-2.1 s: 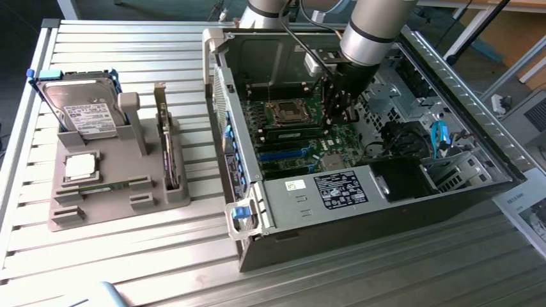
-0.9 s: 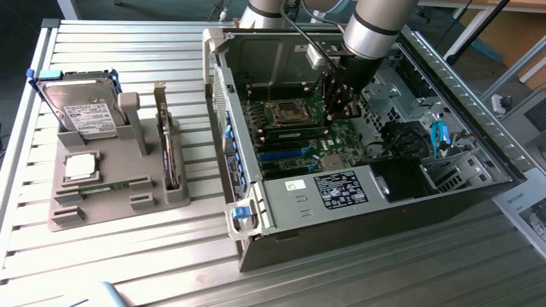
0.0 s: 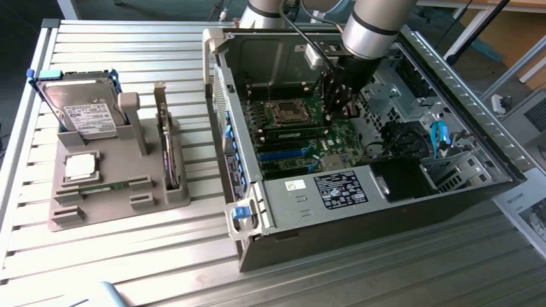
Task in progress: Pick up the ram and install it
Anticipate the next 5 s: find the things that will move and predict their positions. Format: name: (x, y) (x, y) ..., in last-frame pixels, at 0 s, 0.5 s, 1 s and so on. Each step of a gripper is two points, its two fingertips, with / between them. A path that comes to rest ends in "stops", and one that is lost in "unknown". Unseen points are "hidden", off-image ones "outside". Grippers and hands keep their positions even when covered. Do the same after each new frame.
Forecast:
black robot gripper: (324, 124)/(328, 124) (321, 124)/(324, 124) (317, 124)/(320, 124) (313, 124)/(317, 124) (311, 124)/(314, 124) (308, 125)/(311, 125) (306, 126)/(310, 126) (306, 126)/(310, 126) (305, 127)/(309, 127) stops

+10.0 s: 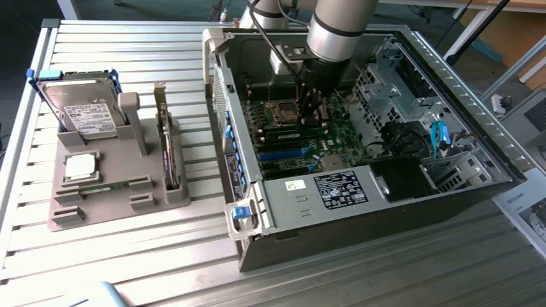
black robot gripper: (299, 127)/(303, 127) (296, 127)/(300, 127) (293, 127)/(296, 127) (288, 128)/(292, 128) (284, 128)/(287, 128) (280, 129)/(284, 129) (277, 129)/(281, 129) (275, 129)/(279, 129) (273, 130)/(277, 130) stops

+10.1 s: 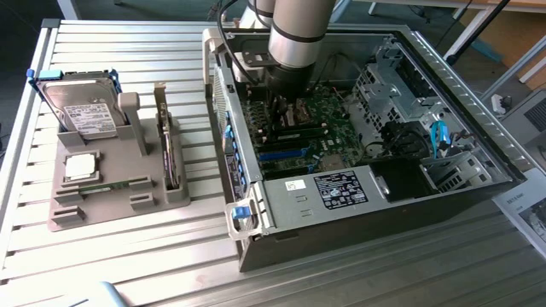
black robot gripper: (270, 136)/(273, 136) (270, 135)/(273, 135) (270, 135)/(273, 135) (270, 131)/(274, 131) (271, 125)/(275, 125) (276, 125)/(279, 125) (281, 125)/(284, 125) (285, 124)/(289, 124) (290, 124)/(293, 124) (296, 123)/(300, 123) (303, 122)/(306, 122)

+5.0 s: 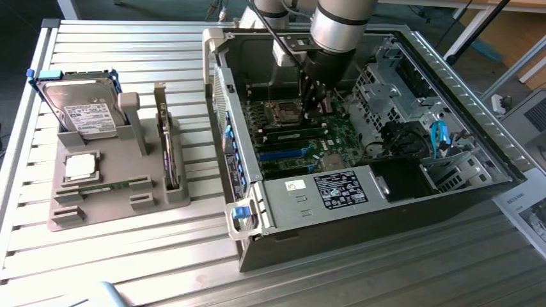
black robot gripper: (303, 122)/(306, 122) (304, 120)/(308, 120) (306, 118)/(309, 118) (307, 114)/(310, 114) (308, 110)/(311, 110) (309, 106)/(312, 106) (311, 101)/(314, 101) (312, 98)/(315, 98) (312, 95)/(316, 95) stops

